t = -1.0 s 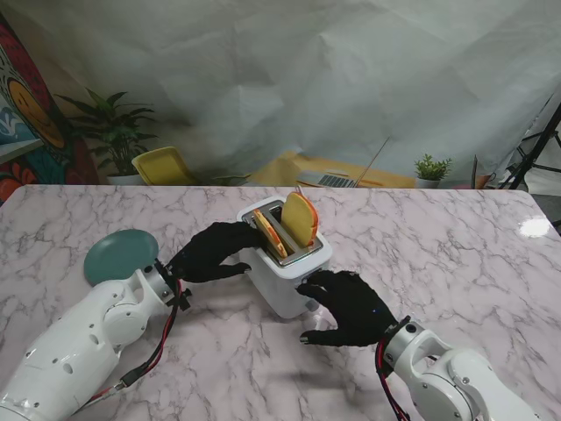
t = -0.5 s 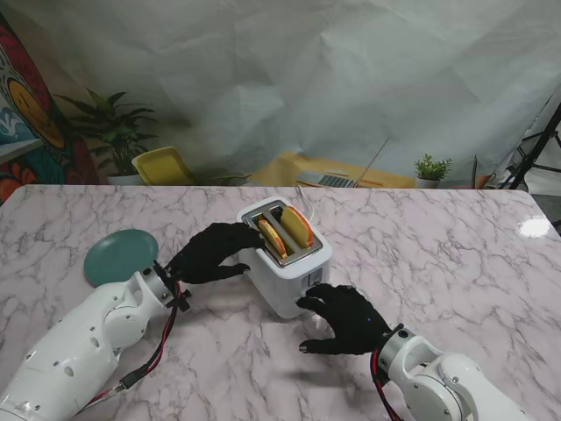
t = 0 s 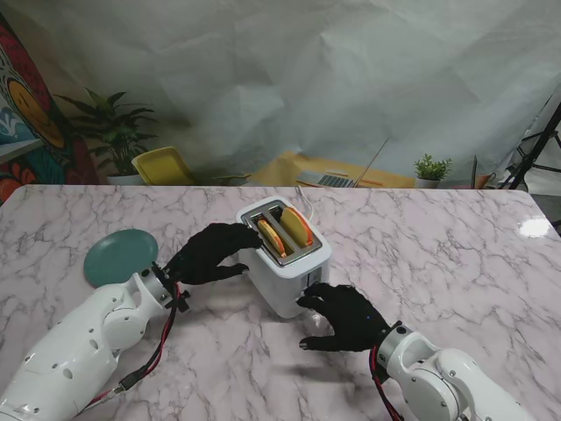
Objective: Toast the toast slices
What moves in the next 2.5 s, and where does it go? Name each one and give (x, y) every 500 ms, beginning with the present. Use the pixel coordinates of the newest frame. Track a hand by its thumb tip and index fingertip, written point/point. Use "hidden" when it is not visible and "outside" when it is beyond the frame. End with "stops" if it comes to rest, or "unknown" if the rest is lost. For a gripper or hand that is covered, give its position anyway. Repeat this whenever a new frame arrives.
left robot hand: (248, 269)/(262, 243) (248, 268)/(262, 243) (245, 264)/(258, 238) (216, 255)/(220, 221) (202, 293)/(199, 251) (202, 299)/(196, 257)
right robot hand: (300, 345)/(296, 302) (301, 349)/(296, 303) (295, 334)/(288, 275) (335, 309)/(337, 245) (347, 309)/(355, 248) (352, 317)/(361, 263)

